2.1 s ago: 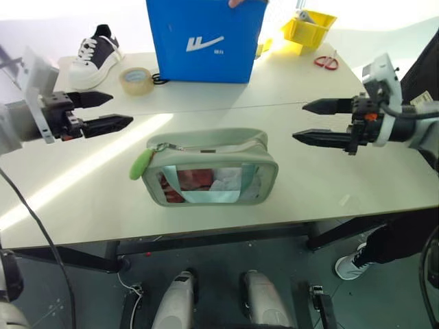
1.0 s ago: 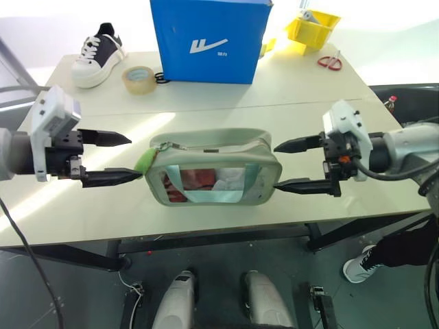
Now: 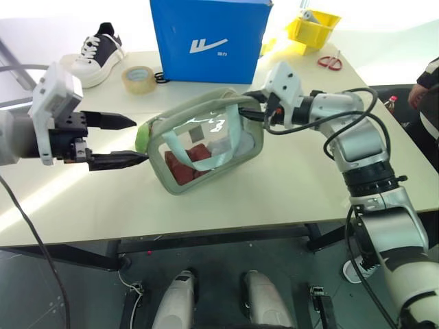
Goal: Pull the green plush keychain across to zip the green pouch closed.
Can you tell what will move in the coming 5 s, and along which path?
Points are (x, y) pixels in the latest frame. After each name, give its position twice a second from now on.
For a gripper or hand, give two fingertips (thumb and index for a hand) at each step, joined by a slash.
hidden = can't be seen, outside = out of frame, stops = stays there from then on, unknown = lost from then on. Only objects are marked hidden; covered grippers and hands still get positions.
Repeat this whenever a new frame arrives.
green pouch with clear window: (204, 140) (208, 177) (201, 148) (193, 145) (198, 138) (202, 131) (206, 136) (210, 138) (211, 138) (213, 137) (204, 141)
green plush ring keychain: (143, 138) (162, 208) (181, 148) (169, 152) (173, 139) (177, 126) (185, 130) (193, 137) (194, 139) (195, 134) (190, 146)
left gripper: (137, 124)/(150, 157) (135, 125)/(148, 157) (128, 121)/(141, 154) (109, 110)/(124, 143) (110, 110)/(125, 143) (111, 109)/(126, 143) (114, 110)/(129, 143) (130, 114)/(145, 145) (152, 119)/(167, 146) (165, 131)/(169, 135) (155, 143)/(158, 147)
right gripper: (241, 95)/(238, 111) (255, 155)/(252, 175) (241, 115)/(237, 129) (227, 98)/(222, 110) (231, 106)/(225, 116) (234, 114)/(228, 122) (239, 124)/(233, 131) (247, 120)/(238, 139) (252, 114)/(239, 152) (244, 115)/(238, 151) (247, 115)/(239, 150)
human hand: (416, 107)/(409, 106) (428, 116)/(422, 113) (435, 121)/(431, 117) (427, 113)/(422, 111) (428, 114)/(422, 112) (428, 115)/(422, 112) (428, 114)/(423, 111) (428, 113)/(423, 110) (423, 108)/(418, 107) (418, 106)/(413, 103) (425, 117)/(420, 114)

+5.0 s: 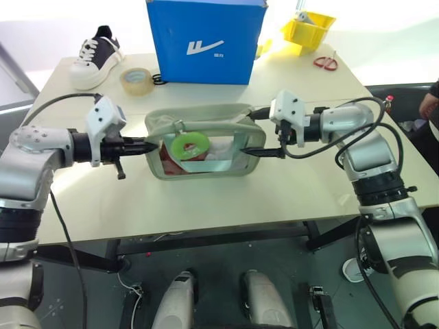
green plush ring keychain: (190, 146) (190, 145) (189, 145) (188, 144) (191, 142) (197, 137) (195, 126) (193, 115) (193, 112) (190, 113) (187, 114)
left gripper: (155, 143)/(158, 147) (154, 129)/(161, 143) (152, 111)/(163, 137) (172, 131)/(180, 160) (178, 140)/(186, 157) (183, 139)/(187, 145) (169, 132)/(176, 144) (155, 124)/(166, 142) (146, 123)/(157, 142) (153, 135)/(161, 145) (152, 138)/(156, 142)
right gripper: (247, 115)/(239, 150) (248, 121)/(241, 144) (248, 128)/(241, 138) (248, 129)/(241, 137) (247, 129)/(241, 138) (247, 130)/(241, 138) (249, 130)/(242, 137) (250, 129)/(244, 137) (251, 129)/(244, 137) (241, 116)/(236, 129) (221, 82)/(217, 108)
human hand: (425, 117)/(420, 114) (426, 116)/(421, 112) (420, 107)/(415, 104) (421, 111)/(415, 108) (429, 119)/(424, 116) (429, 119)/(424, 115) (429, 120)/(424, 116) (429, 121)/(424, 117) (428, 117)/(423, 114) (423, 112)/(418, 109) (423, 114)/(418, 112)

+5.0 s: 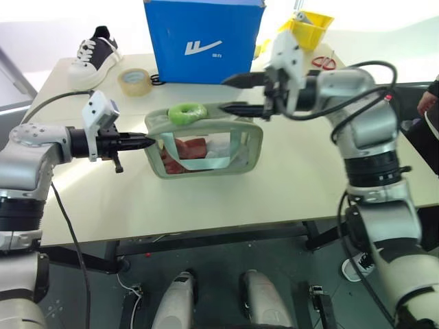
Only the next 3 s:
green plush ring keychain: (187, 114) (189, 115) (202, 108) (285, 108) (269, 156) (266, 156) (264, 155)
left gripper: (152, 138)/(156, 142) (154, 138)/(157, 143) (155, 139)/(159, 143) (156, 141)/(160, 145) (158, 141)/(162, 145) (152, 132)/(162, 148) (148, 125)/(163, 150)
right gripper: (221, 82)/(217, 108) (178, 105)/(178, 128) (199, 104)/(196, 112) (283, 100)/(280, 106) (265, 152)/(264, 158) (281, 127)/(276, 147) (294, 106)/(286, 137)
human hand: (423, 114)/(418, 112) (427, 116)/(422, 112) (423, 113)/(418, 110) (426, 114)/(421, 112) (436, 120)/(432, 114) outside outside

